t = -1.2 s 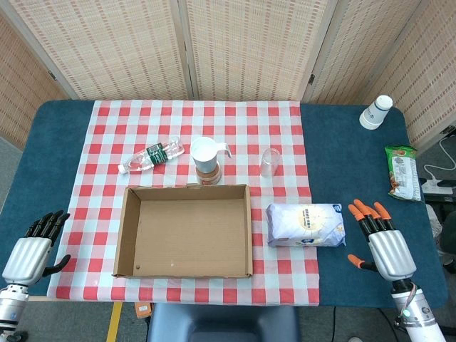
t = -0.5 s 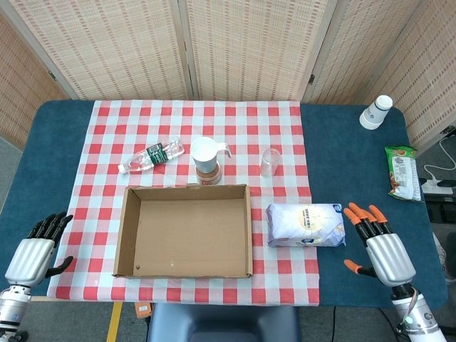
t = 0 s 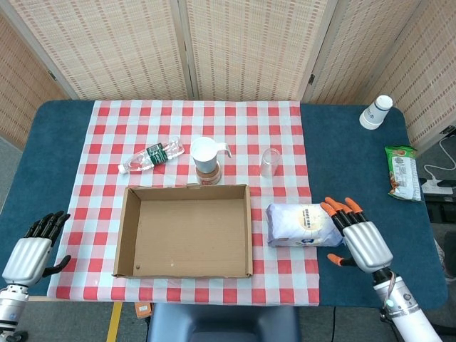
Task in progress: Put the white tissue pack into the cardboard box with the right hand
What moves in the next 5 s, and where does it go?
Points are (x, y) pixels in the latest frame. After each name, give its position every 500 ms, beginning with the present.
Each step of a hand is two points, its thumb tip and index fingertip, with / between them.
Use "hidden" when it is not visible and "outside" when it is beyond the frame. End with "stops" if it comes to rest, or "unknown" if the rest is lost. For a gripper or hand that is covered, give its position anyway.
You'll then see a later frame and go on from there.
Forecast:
white tissue pack: (306, 225) (306, 225) (306, 225) (306, 225) (306, 225) (306, 226) (307, 227) (286, 220) (247, 216) (206, 227) (196, 230)
left robot hand: (69, 256)/(69, 214) (68, 256)/(68, 214) (67, 256)/(66, 214) (67, 256)/(67, 214) (67, 256)/(66, 214) (66, 256)/(65, 214) (66, 256)/(65, 214) (66, 256)/(65, 213) (66, 256)/(65, 213) (62, 253)/(59, 210) (59, 250)/(54, 207)
right robot hand: (329, 256)/(322, 204) (317, 249)/(305, 196) (311, 244)/(298, 194) (310, 244)/(297, 196) (308, 244)/(295, 199) (309, 244)/(297, 204) (310, 242)/(300, 207) (290, 238)/(277, 200) (254, 236)/(235, 196) (212, 244)/(191, 209) (197, 246)/(178, 212)

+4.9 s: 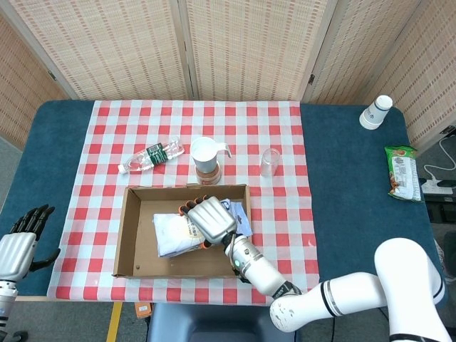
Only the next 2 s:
white tissue pack: (199, 229) (185, 232) (189, 233) stops
right robot hand: (200, 246)/(181, 212) (189, 247)/(169, 214) (198, 244)/(170, 200) (270, 223)/(246, 174) (364, 236)/(372, 182)

